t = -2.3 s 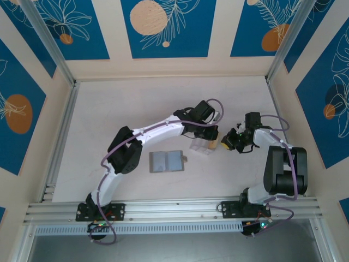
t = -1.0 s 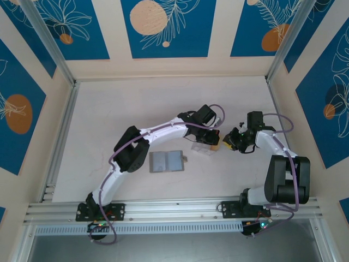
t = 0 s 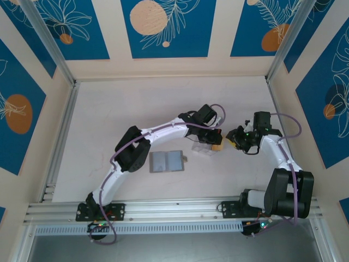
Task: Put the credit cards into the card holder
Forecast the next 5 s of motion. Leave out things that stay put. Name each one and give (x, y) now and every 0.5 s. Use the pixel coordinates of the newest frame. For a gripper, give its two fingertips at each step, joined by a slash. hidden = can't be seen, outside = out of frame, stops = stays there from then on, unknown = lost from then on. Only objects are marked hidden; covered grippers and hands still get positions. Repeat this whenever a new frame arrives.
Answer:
gold credit card: (219, 142) (219, 142) (220, 141) (221, 140) (195, 140) (170, 150) (168, 152) (167, 153) (170, 157) (172, 158) (174, 156)
robot's left gripper: (221, 144)/(221, 144) (222, 144)/(222, 144) (222, 144)/(222, 144) (208, 137)/(208, 137) (169, 150)/(171, 150) (154, 158)/(157, 159) stops
robot's right gripper: (227, 138)/(229, 141) (223, 143)/(225, 146) (223, 144)/(223, 144) (223, 140)/(224, 141) (196, 141)/(197, 141) (173, 151)/(173, 151) (173, 153)/(173, 153) (173, 155)/(173, 155) (176, 159)/(176, 159) (178, 160)/(179, 160) (179, 157)/(179, 157)

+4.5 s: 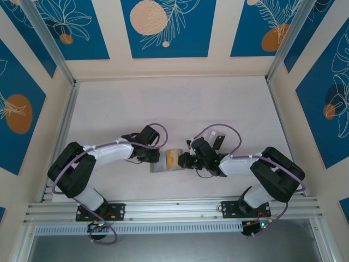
gold credit card: (172, 158) (174, 156) (173, 153) (170, 152) (170, 154) (173, 148) (171, 148) (170, 148) (169, 150) (169, 158) (167, 160)
robot's right gripper: (178, 160)/(179, 160) (179, 157)/(179, 157) (177, 155)/(178, 155) (174, 153)/(174, 153) (174, 158)/(174, 158) (176, 148)/(176, 148) (174, 148)/(174, 149) (173, 149)/(174, 149) (173, 150)/(173, 150) (174, 161)/(175, 161) (173, 164)/(173, 164)

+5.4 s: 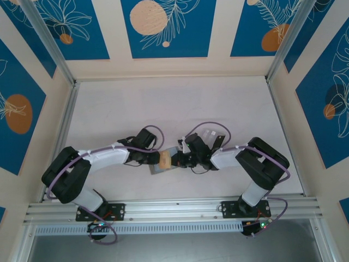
robot's left gripper: (154, 159)/(157, 160) (153, 160)/(158, 159) (146, 163)/(150, 161) (149, 162)/(150, 162) stops
robot's right gripper: (171, 162)/(171, 162) (168, 161)/(169, 161) (167, 161)/(167, 161) (168, 161)/(168, 161) (170, 159)/(171, 159) (169, 155)/(172, 156) (164, 156)/(169, 157) (166, 156)/(168, 157) (166, 153)/(167, 153) stops

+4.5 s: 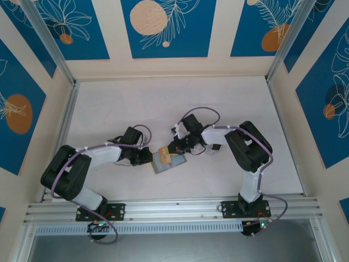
robot's right gripper: (167, 153)/(167, 153) (168, 155)/(169, 155) (169, 156)/(169, 156) (166, 159)/(166, 159) (164, 161)/(165, 161) (167, 159)/(172, 160) (176, 154)/(184, 152) (176, 156)/(180, 153) (173, 154)/(173, 154) (159, 158)/(166, 157) (164, 157)/(166, 157)

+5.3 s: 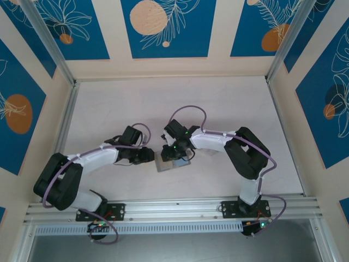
black credit card: hidden (219, 142) (219, 142) (219, 142) (219, 142) (219, 142) (218, 141) (212, 138) (194, 138) (176, 148) (177, 147)
robot's left gripper: (148, 160)/(154, 159) (156, 159)/(163, 159) (159, 159)/(163, 159) (160, 159)/(164, 159) (160, 159)/(165, 159) (161, 158)/(166, 158) stops
robot's right gripper: (164, 160)/(167, 159) (169, 158)/(172, 157) (194, 136)/(202, 137) (221, 140)/(229, 144) (221, 142)/(224, 144) (222, 142)/(223, 143) (218, 141)/(220, 141) (218, 141)/(219, 141) (185, 140)/(185, 140) (176, 149)/(177, 149) (178, 147)/(178, 147)

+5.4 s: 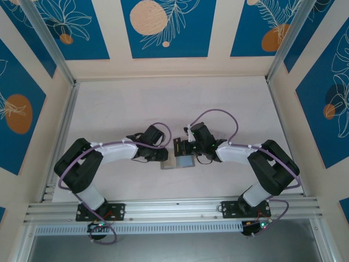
black credit card: (178, 147) (178, 148) (178, 149) (180, 151) (181, 152) (181, 151) (179, 153) (177, 153) (174, 152) stops
robot's left gripper: (163, 158)/(166, 158) (163, 158)/(166, 158) (163, 158)/(166, 158) (164, 158)/(166, 158) (164, 158)/(166, 158) (164, 157)/(166, 157) (164, 157)/(166, 157) (164, 158)/(166, 158) (163, 158)/(167, 158) (158, 161)/(164, 161) (157, 161)/(164, 160)
robot's right gripper: (178, 148)/(179, 148) (179, 149)/(179, 149) (180, 150)/(180, 150) (181, 153)/(181, 154) (182, 154)/(183, 154) (181, 151)/(181, 151) (180, 154)/(181, 154) (178, 153)/(178, 153) (174, 152)/(174, 152) (174, 154)/(174, 154) (172, 154)/(173, 155)

